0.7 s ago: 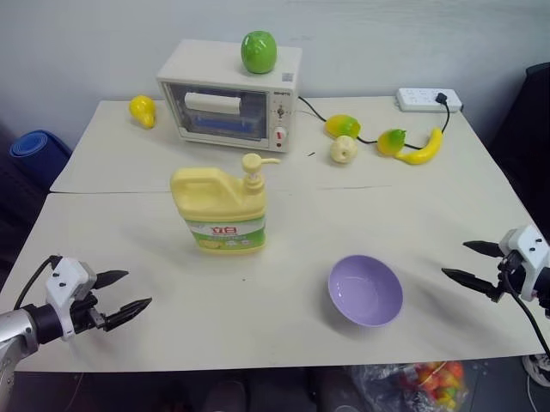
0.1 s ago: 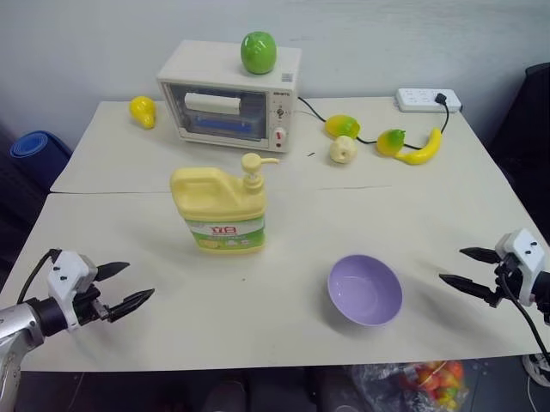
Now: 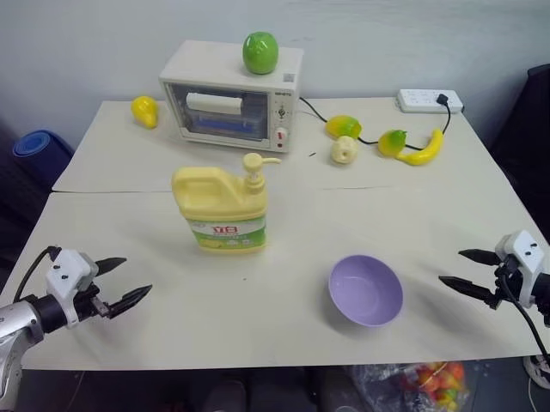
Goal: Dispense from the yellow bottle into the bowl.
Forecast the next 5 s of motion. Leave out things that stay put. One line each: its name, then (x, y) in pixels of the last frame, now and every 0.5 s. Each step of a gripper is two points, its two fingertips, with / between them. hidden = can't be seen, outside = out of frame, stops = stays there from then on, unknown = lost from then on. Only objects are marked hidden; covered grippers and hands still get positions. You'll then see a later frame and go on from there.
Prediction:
purple bowl: (365, 290) (365, 290) (365, 290) (365, 289) (365, 286) (367, 283) (364, 277) (332, 223) (304, 180) (291, 164) (287, 158)
yellow bottle pump head: (254, 162) (254, 162) (254, 162) (254, 162) (254, 162) (254, 162) (254, 162) (254, 162) (252, 160) (248, 155) (247, 154)
left gripper: (127, 259)/(152, 286) (164, 267)/(176, 305) (201, 276)/(199, 325) (222, 278)/(213, 333) (220, 271)/(213, 323) (224, 264)/(219, 317) (230, 241)/(225, 294) (213, 163)/(214, 219) (209, 117)/(212, 166) (221, 111)/(224, 144) (231, 121)/(232, 133)
right gripper: (458, 252)/(438, 277) (418, 267)/(399, 298) (377, 282)/(359, 319) (350, 293)/(336, 325) (344, 298)/(337, 310) (345, 300)/(339, 306) (352, 301)/(347, 308) (334, 246)/(328, 259) (310, 197)/(302, 215) (296, 179)/(286, 197) (291, 172)/(282, 191)

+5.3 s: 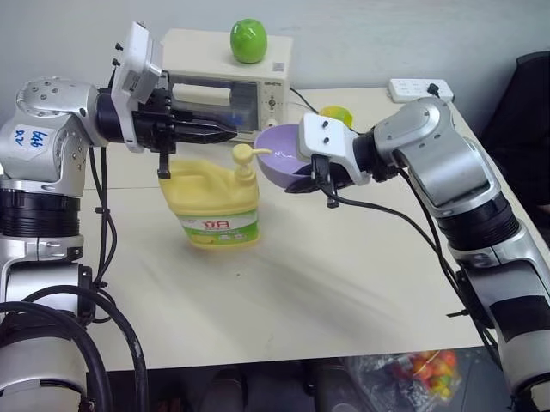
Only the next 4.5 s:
purple bowl: (288, 158) (288, 161) (288, 159) (287, 160) (286, 163) (285, 169) (284, 173) (297, 181) (328, 203) (360, 225)
yellow bottle pump head: (247, 154) (247, 154) (247, 155) (246, 157) (246, 163) (244, 168) (243, 166) (243, 162) (246, 162) (248, 162)
left gripper: (236, 129)/(237, 135) (245, 144)/(244, 149) (247, 146)/(246, 151) (246, 149)/(245, 154) (246, 155)/(244, 160) (244, 161)/(242, 165) (243, 158)/(242, 163) (231, 162)/(229, 176) (194, 184)/(192, 221) (158, 207)/(155, 266)
right gripper: (293, 173)/(284, 191) (292, 177)/(284, 195) (292, 177)/(284, 195) (292, 178)/(284, 196) (293, 181)/(284, 199) (292, 186)/(284, 205) (291, 190)/(284, 208) (301, 197)/(293, 214) (324, 218)/(318, 232) (347, 240)/(342, 250)

